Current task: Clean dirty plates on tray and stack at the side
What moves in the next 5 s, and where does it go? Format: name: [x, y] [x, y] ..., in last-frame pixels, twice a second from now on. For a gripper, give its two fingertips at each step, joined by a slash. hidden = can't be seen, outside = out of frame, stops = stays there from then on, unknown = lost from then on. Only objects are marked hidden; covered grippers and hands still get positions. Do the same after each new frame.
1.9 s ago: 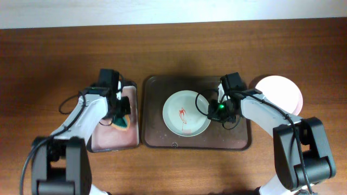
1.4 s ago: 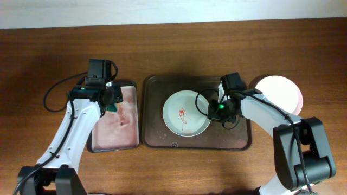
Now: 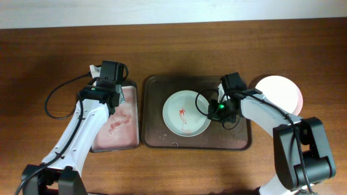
green and yellow sponge: [113, 103] [119, 110] [130, 115] [140, 114] [159, 115] [178, 116] [181, 114] [163, 103] [176, 110] [172, 113] [142, 106]
pale green plate: [187, 113] [187, 113] [187, 113] [186, 114] [186, 115] [186, 116] [186, 116] [185, 116] [186, 117] [186, 117] [193, 110]
robot's left gripper: [104, 95]/[104, 95] [122, 107]/[122, 107] [132, 109]/[132, 109] [142, 93]/[142, 93] [189, 110]/[189, 110] [177, 101]/[177, 101] [186, 112]/[186, 112] [162, 94]/[162, 94] [182, 105]/[182, 105] [176, 113]/[176, 113] [135, 98]/[135, 98]

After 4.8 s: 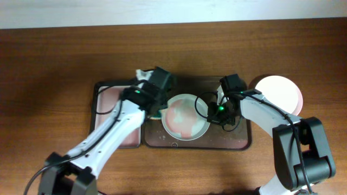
green and yellow sponge: [156, 107] [120, 105] [123, 111] [123, 111] [140, 112] [157, 114] [173, 115] [179, 111] [175, 109] [143, 116] [123, 112]
pale green plate: [185, 117] [204, 100] [205, 98] [187, 115] [186, 115] [185, 115] [184, 115] [184, 115] [185, 114] [184, 115] [203, 100]
robot's left gripper: [152, 100]/[152, 100] [120, 98]/[120, 98] [123, 105]/[123, 105] [123, 105]/[123, 105] [144, 100]/[144, 100] [181, 109]/[181, 109] [170, 111]/[170, 111] [177, 98]/[177, 98] [176, 105]/[176, 105] [144, 109]/[144, 109] [122, 105]/[122, 105]
robot's right gripper: [208, 120]/[208, 120] [229, 102]/[229, 102] [228, 99]/[228, 99] [205, 122]/[213, 126] [209, 111]/[216, 112] [208, 118]/[208, 118] [207, 119]/[207, 119] [207, 119]/[207, 119] [207, 120]/[208, 120] [206, 121]/[206, 121] [236, 95]/[236, 95]

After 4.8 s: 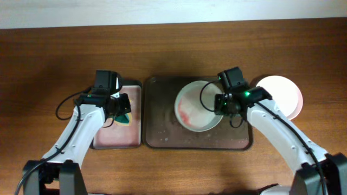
pale green plate: [199, 106] [208, 90] [206, 83] [266, 88] [283, 94] [278, 97] stops
robot's left gripper: [122, 106]/[122, 106] [116, 108]/[127, 106] [114, 108]/[129, 105] [113, 109]/[130, 106] [112, 110]/[131, 106] [105, 112]/[131, 107] [94, 128]/[124, 124] [88, 133]/[119, 130] stops
robot's right gripper: [223, 107]/[223, 107] [231, 87]/[231, 87] [226, 82]/[226, 82] [282, 95]/[282, 96] [302, 101]/[308, 108] [230, 108]/[254, 112] [244, 117]/[274, 116] [249, 120]/[280, 119] [253, 116]/[284, 113] [243, 115]/[272, 112] [240, 119]/[267, 116]

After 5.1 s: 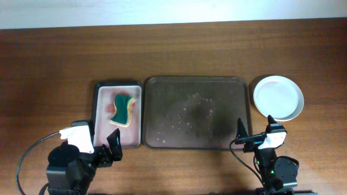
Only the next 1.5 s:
robot's left gripper: [88, 134]/[119, 130] [85, 138]/[115, 133] [88, 121]/[118, 120] [94, 123]/[124, 125]

